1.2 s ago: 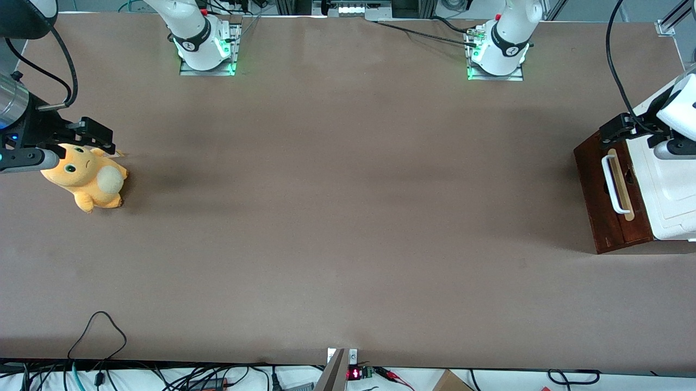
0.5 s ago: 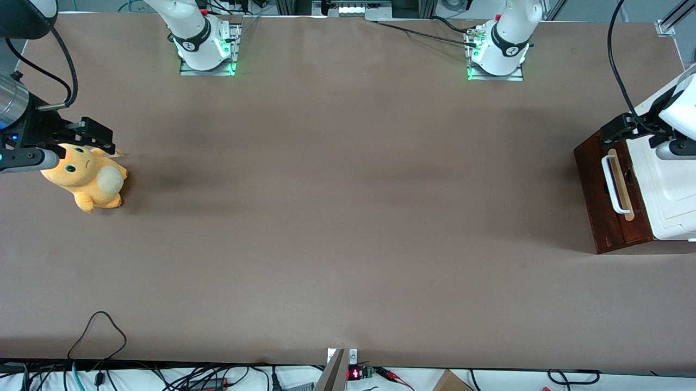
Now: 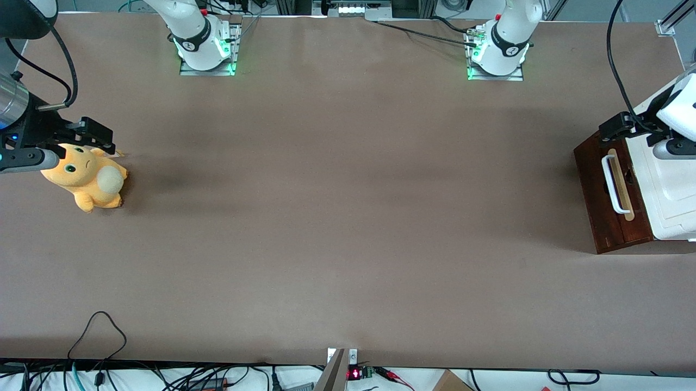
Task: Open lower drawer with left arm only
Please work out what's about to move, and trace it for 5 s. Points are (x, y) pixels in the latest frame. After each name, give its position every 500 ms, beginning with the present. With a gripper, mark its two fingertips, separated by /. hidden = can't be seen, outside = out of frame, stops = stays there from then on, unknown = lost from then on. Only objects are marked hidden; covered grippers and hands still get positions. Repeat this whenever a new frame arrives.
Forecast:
gripper: (602, 143)/(647, 143) (593, 138)/(636, 138) (591, 137)/(632, 138) (585, 153)/(631, 142) (581, 162)/(616, 146) (588, 172)/(614, 158) (596, 183)/(620, 174) (601, 189)/(622, 181) (610, 188)/(626, 182) (614, 186)/(625, 182) (618, 187)/(628, 183)

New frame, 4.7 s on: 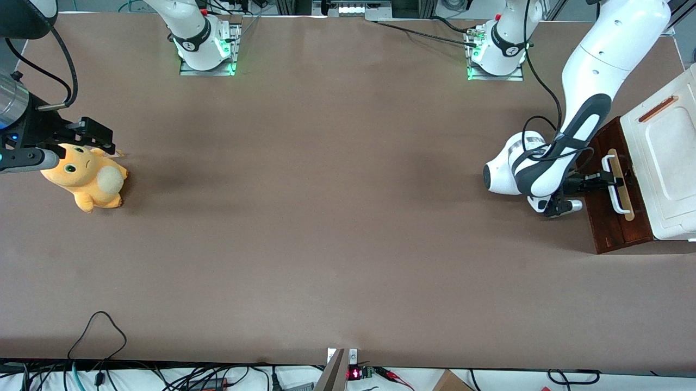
wooden drawer with white handle: (635, 184) (635, 184) (635, 184) (630, 184) (617, 184) (607, 185) stops
gripper: (615, 186)/(625, 182) (619, 187)/(628, 183) (621, 186)/(626, 184) (615, 187)/(620, 185) (588, 189)/(592, 188) (580, 192)/(587, 189) (569, 200)/(590, 190) (564, 200)/(599, 192) (546, 174)/(588, 165) (571, 152)/(614, 148) (577, 147)/(620, 146)

